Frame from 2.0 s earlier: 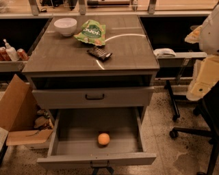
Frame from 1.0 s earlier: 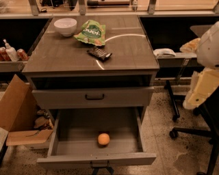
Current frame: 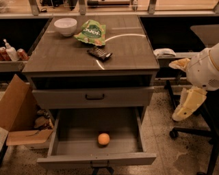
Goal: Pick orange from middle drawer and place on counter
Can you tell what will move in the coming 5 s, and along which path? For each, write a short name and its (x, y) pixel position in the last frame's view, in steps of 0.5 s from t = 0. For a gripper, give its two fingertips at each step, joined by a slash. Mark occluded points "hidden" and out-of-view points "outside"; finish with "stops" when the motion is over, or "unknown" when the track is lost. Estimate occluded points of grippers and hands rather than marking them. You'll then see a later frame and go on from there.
robot gripper: (170, 65)/(175, 119) (165, 73)/(170, 124) (152, 89)/(158, 134) (141, 99)/(147, 142) (136, 104)/(141, 147) (129, 111)/(135, 151) (123, 117)/(128, 155) (122, 118)/(127, 156) (121, 119)/(125, 157) (121, 119)/(124, 157) (121, 119)/(123, 157)

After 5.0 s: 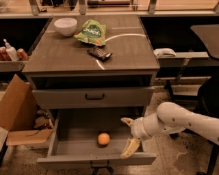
robot gripper: (121, 119)/(123, 157) (121, 120)/(119, 156) (121, 120)/(117, 154) (118, 118)/(114, 151) (116, 117)/(112, 148) (113, 117)/(109, 147) (108, 121)/(104, 150) (106, 124)/(102, 149) (102, 130)/(100, 144) stops

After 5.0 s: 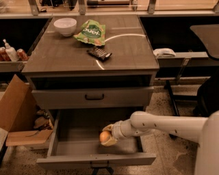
orange: (106, 137) (108, 136) (108, 137) (108, 136) (107, 133) (108, 127) (110, 114) (110, 106) (110, 97) (111, 87) (114, 77)
robot gripper: (103, 130)/(102, 144) (105, 129)/(105, 144) (105, 129)/(105, 145) (103, 128)/(105, 145) (103, 125)/(104, 144) (103, 118)/(104, 137) (104, 104)/(106, 125) (104, 96)/(105, 117) (105, 87)/(106, 108) (106, 77)/(107, 98) (109, 66)/(108, 86)

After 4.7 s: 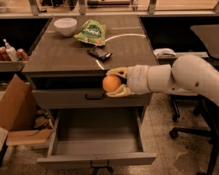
orange: (112, 84) (114, 73) (117, 62) (118, 52) (117, 49) (117, 46) (119, 43) (120, 42) (119, 42) stops
robot gripper: (107, 73)/(107, 94) (110, 63)/(109, 82) (114, 52)/(111, 70) (116, 43)/(112, 60) (116, 39)/(111, 56) (116, 37)/(110, 53) (119, 35)/(112, 50) (120, 34)/(113, 47) (119, 34)/(113, 47) (120, 35)/(113, 47) (125, 33)/(112, 50)

